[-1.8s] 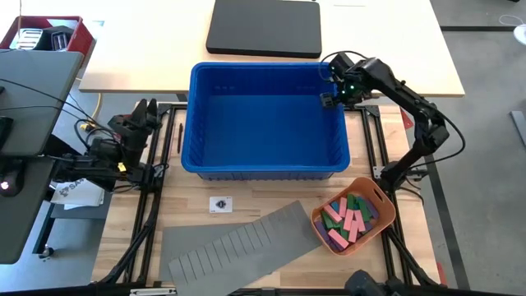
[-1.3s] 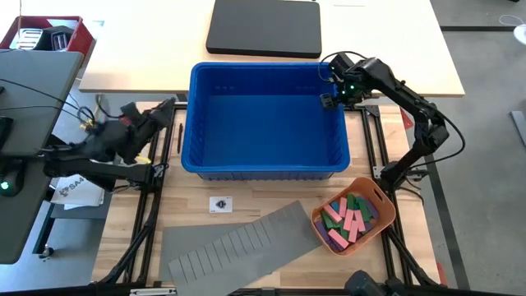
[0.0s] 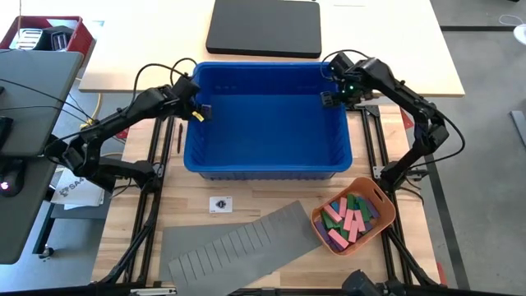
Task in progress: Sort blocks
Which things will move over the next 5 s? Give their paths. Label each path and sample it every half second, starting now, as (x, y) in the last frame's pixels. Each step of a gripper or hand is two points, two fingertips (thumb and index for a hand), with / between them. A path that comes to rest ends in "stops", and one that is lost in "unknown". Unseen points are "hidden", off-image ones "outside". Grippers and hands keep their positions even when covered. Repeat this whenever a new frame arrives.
blue plastic bin: (268, 120) (267, 86) (266, 53) (267, 49) stops
hand on the left: outside outside (167, 251)/(161, 238) (171, 243)/(165, 231) (176, 236)/(169, 223) (178, 232)/(171, 220) (177, 236)/(171, 223) (165, 245)/(160, 233) (162, 262)/(156, 250) outside outside
hand on the right: outside outside (362, 261)/(367, 248) (356, 249)/(362, 237) (350, 237)/(356, 226) (345, 232)/(351, 220) (340, 236)/(348, 224) (360, 260)/(366, 248) outside outside outside
robot's left gripper: (194, 112)/(201, 113) (194, 82)/(198, 83) (196, 40)/(200, 40) (199, 36)/(203, 36) (202, 43)/(205, 43) (197, 48)/(204, 50) (196, 52)/(203, 54) (189, 43)/(197, 45) (191, 45)/(199, 47) (206, 47)/(212, 50) (202, 57)/(209, 60)
robot's right gripper: (332, 106)/(341, 104) (332, 95)/(337, 95) (336, 44)/(341, 44) (330, 37)/(334, 37) (332, 37)/(336, 37) (329, 43)/(336, 42) (326, 48)/(333, 47) (330, 43)/(339, 42) (325, 47)/(333, 46) (329, 112)/(329, 112) (358, 155)/(358, 155)

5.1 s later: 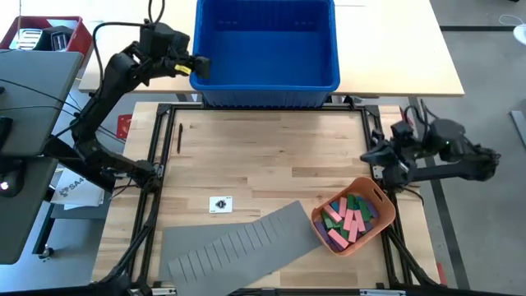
robot's left gripper: (203, 59)/(211, 61) (205, 61)/(213, 62) (207, 64)/(214, 66) (208, 66)/(215, 69) (207, 63)/(213, 68) (231, 83)/(233, 86) (240, 105)/(240, 108) (220, 107)/(220, 112) (183, 123)/(183, 128) (175, 131)/(175, 136) (195, 142)/(195, 146)
robot's right gripper: (359, 159)/(359, 159) (361, 162)/(361, 162) (344, 166)/(344, 166) (333, 171)/(333, 171) (329, 171)/(329, 171) stops

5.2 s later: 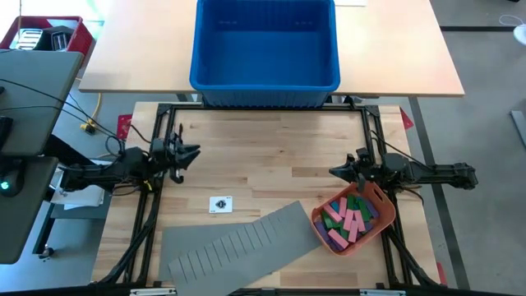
robot's left gripper: (200, 146)/(200, 150) (207, 166)/(206, 171) stops

